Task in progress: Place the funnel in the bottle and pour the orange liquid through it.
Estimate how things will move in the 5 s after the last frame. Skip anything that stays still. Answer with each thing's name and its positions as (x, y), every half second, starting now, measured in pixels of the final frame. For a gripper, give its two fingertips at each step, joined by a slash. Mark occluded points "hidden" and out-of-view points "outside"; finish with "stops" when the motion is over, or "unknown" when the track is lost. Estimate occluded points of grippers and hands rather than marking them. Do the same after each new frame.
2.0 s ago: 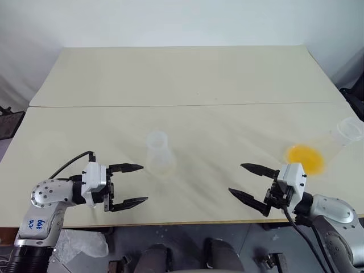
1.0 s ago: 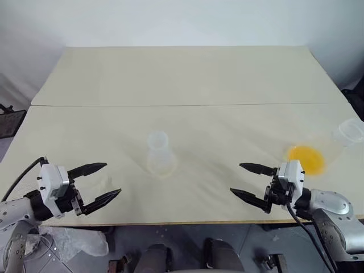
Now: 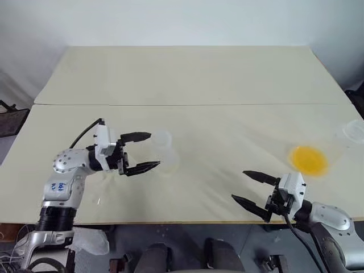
small translucent conical flask: (161, 154) (175, 152) (192, 149) (209, 146) (216, 143) (217, 142) (217, 142) (217, 142) (216, 142) (215, 142) (213, 142)
clear plastic funnel: (98, 192) hidden hidden hidden hidden hidden hidden (105, 187) (104, 187) (102, 188) (101, 189)
left gripper: (152, 134)/(161, 162) (171, 129)/(179, 156) (190, 128)/(197, 152) (209, 126)/(216, 148) (221, 124)/(226, 143) (224, 123)/(227, 139) (211, 120)/(215, 139) (199, 116)/(203, 138) (157, 116)/(166, 138) (86, 122)/(105, 139) (47, 172)/(68, 187)
right gripper: (242, 172)/(231, 195) (249, 168)/(237, 191) (257, 163)/(243, 186) (264, 158)/(250, 181) (269, 155)/(251, 179) (270, 154)/(251, 176) (267, 154)/(249, 177) (264, 154)/(247, 178) (254, 157)/(243, 184) (235, 163)/(235, 196) (230, 169)/(233, 201)

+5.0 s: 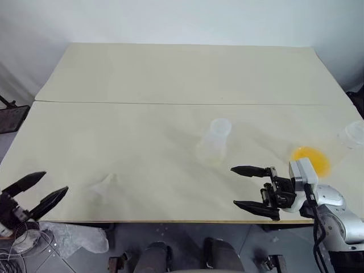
clear plastic funnel: (101, 189) (97, 191) (95, 191) (93, 188) (98, 168) (109, 144) (139, 134) (170, 123) (195, 115) (199, 117) (207, 114)
left gripper: (47, 172)/(68, 187) (56, 181)/(76, 197) (68, 182)/(83, 196) (87, 181)/(90, 191) (101, 158)/(105, 165) (118, 132)/(122, 136) (145, 124)/(148, 128) (171, 116)/(174, 119) (192, 111)/(195, 114) (197, 113)/(200, 117) (204, 108)/(206, 112)
right gripper: (230, 169)/(233, 201) (229, 168)/(231, 199) (229, 168)/(229, 198) (229, 166)/(229, 196) (235, 162)/(233, 191) (243, 156)/(238, 185) (246, 155)/(238, 183) (249, 153)/(239, 180) (252, 152)/(239, 178) (253, 153)/(239, 179) (254, 155)/(239, 181)

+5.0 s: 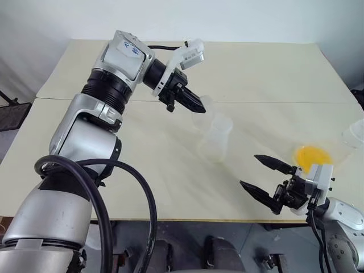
clear plastic funnel: (207, 114) (210, 113) (210, 118) (216, 119) (222, 119) (216, 118) (220, 118) (222, 117) (223, 117) stops
left gripper: (204, 108)/(206, 112) (208, 107)/(210, 111) (207, 114)/(209, 118) (214, 114)/(216, 119) (221, 115)/(222, 119) (214, 113)/(216, 117) (213, 107)/(218, 126) (217, 100)/(224, 119) (222, 92)/(230, 112) (220, 69)/(227, 91) (187, 70)/(188, 98)
right gripper: (254, 155)/(239, 181) (254, 156)/(240, 182) (254, 157)/(239, 183) (255, 162)/(239, 187) (254, 163)/(238, 188) (255, 163)/(238, 187) (254, 162)/(237, 186) (254, 160)/(237, 185) (253, 159)/(236, 183) (254, 159)/(236, 182) (264, 157)/(246, 180)

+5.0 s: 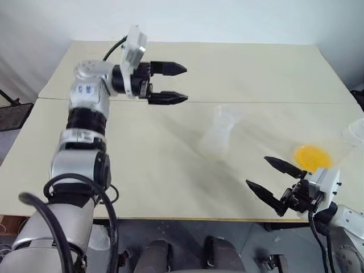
large clear conical flask: (329, 148) (329, 148) (328, 147) (328, 145) (328, 146) (328, 146) (328, 146) (328, 144) (326, 139) (324, 133) (301, 123)
left gripper: (187, 70)/(188, 98) (172, 130)/(171, 157) (176, 133)/(176, 161) (178, 134)/(178, 162) (179, 134)/(180, 163) (178, 135)/(178, 163) (178, 133)/(178, 161) (177, 133)/(177, 162) (177, 133)/(178, 161) (177, 132)/(178, 160) (181, 130)/(182, 158)
right gripper: (264, 157)/(246, 180) (289, 156)/(263, 170) (336, 175)/(300, 179) (359, 139)/(323, 140) (363, 130)/(328, 130) (363, 139)/(331, 139) (363, 137)/(334, 138) (363, 130)/(334, 131) (357, 120)/(328, 121) (351, 111)/(322, 111) (315, 95)/(286, 104)

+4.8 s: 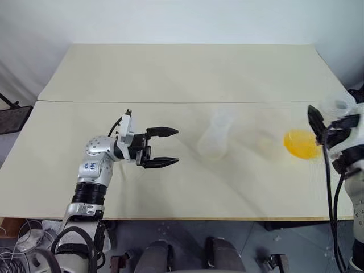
large clear conical flask: (317, 129) (276, 114) (273, 96) (278, 86) (276, 81) (273, 81) (275, 76) (271, 76) (271, 73) (269, 70) (267, 68)
left gripper: (179, 131)/(180, 160) (185, 127)/(185, 155) (181, 128)/(181, 155) (182, 124)/(183, 151) (182, 123)/(182, 150) (181, 123)/(182, 150) (180, 123)/(181, 150) (180, 122)/(181, 148) stops
right gripper: (340, 102)/(309, 105) (277, 83)/(251, 102) (250, 73)/(239, 98) (249, 72)/(240, 95) (242, 75)/(236, 95) (238, 80)/(235, 99) (238, 76)/(235, 95) (234, 80)/(234, 96) (233, 79)/(233, 95) (230, 78)/(231, 94) (229, 78)/(230, 93)

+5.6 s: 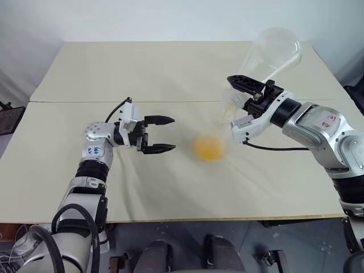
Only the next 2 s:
large clear conical flask: (265, 67) (264, 65) (267, 66) (296, 85) (300, 116)
right gripper: (227, 78)/(229, 93) (225, 79)/(228, 93) (231, 70)/(231, 88) (288, 62)/(265, 72) (321, 91)/(294, 93)

